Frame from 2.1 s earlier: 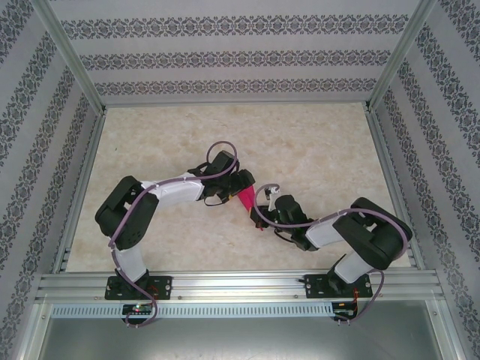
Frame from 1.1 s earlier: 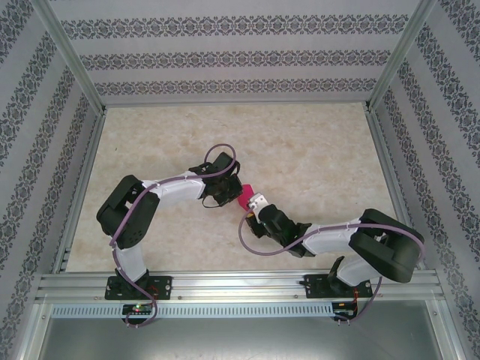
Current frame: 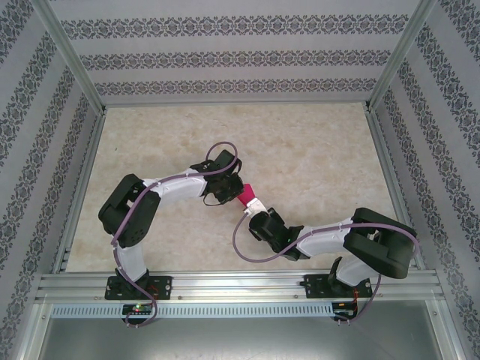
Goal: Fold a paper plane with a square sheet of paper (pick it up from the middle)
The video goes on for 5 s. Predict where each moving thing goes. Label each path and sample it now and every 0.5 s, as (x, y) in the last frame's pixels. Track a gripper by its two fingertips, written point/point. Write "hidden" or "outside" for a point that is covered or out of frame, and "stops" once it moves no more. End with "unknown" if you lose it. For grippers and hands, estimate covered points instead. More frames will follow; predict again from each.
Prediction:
red folded paper plane: (247, 200) (239, 199) (233, 200) stops
robot's left gripper: (238, 194)/(239, 193) (217, 181)/(230, 172) (222, 191)/(234, 183) (225, 197)/(236, 190) (228, 197)/(238, 190) (233, 198)/(242, 191) stops
robot's right gripper: (256, 214)/(256, 214) (246, 214)/(246, 214) (240, 216)/(240, 216) (239, 214)/(239, 214) (237, 214)/(237, 214) (237, 214)/(237, 214) (237, 213)/(239, 214) (241, 217)/(245, 218) (241, 213)/(244, 215) stops

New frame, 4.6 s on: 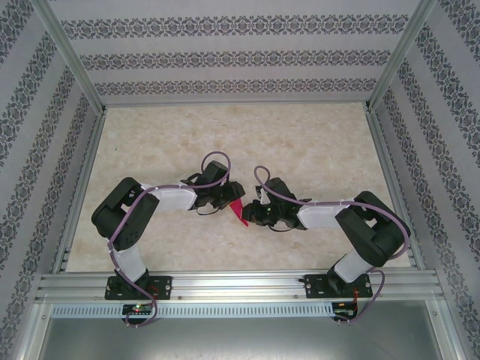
robot's right gripper: (241, 217)/(243, 218) (240, 214)/(241, 215) (240, 220)/(240, 220) (241, 221)/(243, 222) (243, 225)/(244, 226) (244, 224)/(246, 225) (239, 220)/(240, 221) (240, 223)/(241, 223) (243, 227)/(244, 228) (249, 233)/(250, 233) (238, 216)/(239, 217)

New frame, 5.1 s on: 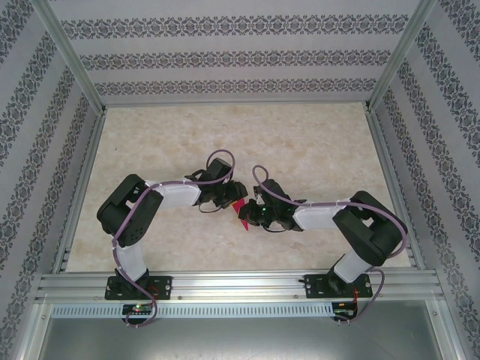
robot's left gripper: (236, 201)/(245, 196) (236, 199)/(248, 193) (235, 193)/(242, 191) (236, 198)/(238, 197) (233, 197)/(235, 196) (233, 192)/(235, 191) (230, 186)/(233, 185) (220, 169)/(224, 168) (237, 187)/(240, 186) (236, 199)/(239, 198) (235, 198)/(238, 197)

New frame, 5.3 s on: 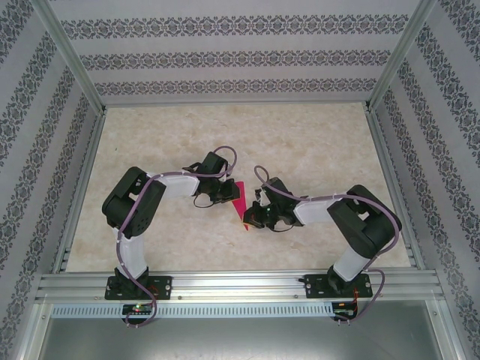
robot's left gripper: (235, 198)/(238, 197) (235, 198)/(238, 198) (235, 198)/(238, 198) (236, 198)/(238, 197) (236, 198)/(238, 197) (236, 197)/(239, 196) (234, 193)/(238, 192) (236, 202)/(239, 200) (233, 196)/(237, 195) (229, 190)/(232, 189) (223, 185)/(228, 182)

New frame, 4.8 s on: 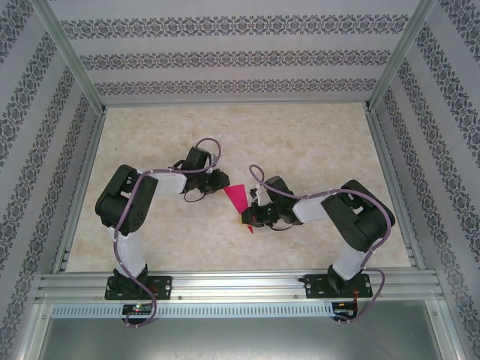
robot's left gripper: (225, 186)/(228, 184) (227, 179)/(232, 177) (241, 202)/(245, 201) (241, 203)/(244, 202) (242, 200)/(247, 198) (224, 181)/(241, 177) (227, 195)/(244, 193) (225, 198)/(230, 197) (222, 203)/(222, 203) stops
robot's right gripper: (240, 223)/(240, 223) (240, 223)/(240, 223) (240, 223)/(240, 223) (247, 229)/(247, 229) (258, 234)/(259, 234) (268, 215)/(278, 219) (266, 209)/(275, 213) (258, 204)/(268, 208) (245, 205)/(254, 208) (238, 205)/(247, 208) (236, 208)/(243, 209)

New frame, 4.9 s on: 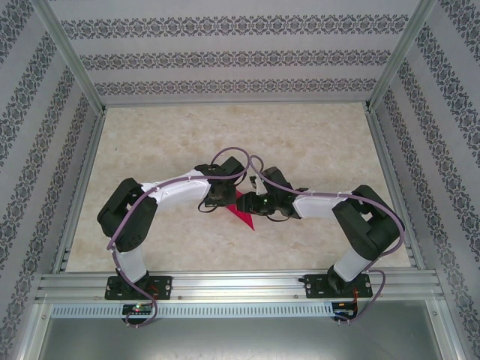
red folded paper plane: (239, 203) (239, 203) (240, 202) (245, 188) stops
robot's left gripper: (223, 202)/(224, 202) (223, 202)/(224, 202) (223, 202)/(224, 202) (217, 187)/(225, 185) (194, 192)/(202, 190) (194, 194)/(203, 191) (196, 195)/(204, 192) (190, 188)/(199, 185) (178, 187)/(192, 181) (138, 183)/(166, 173) (122, 185)/(150, 177)
robot's right gripper: (236, 207)/(243, 209) (238, 210)/(243, 210) (240, 211)/(242, 211) (248, 194)/(249, 194) (246, 193)/(247, 193) (246, 197)/(249, 197) (245, 197)/(249, 197) (243, 196)/(253, 196) (255, 167)/(274, 167) (317, 161)/(345, 168) (306, 163)/(331, 163)

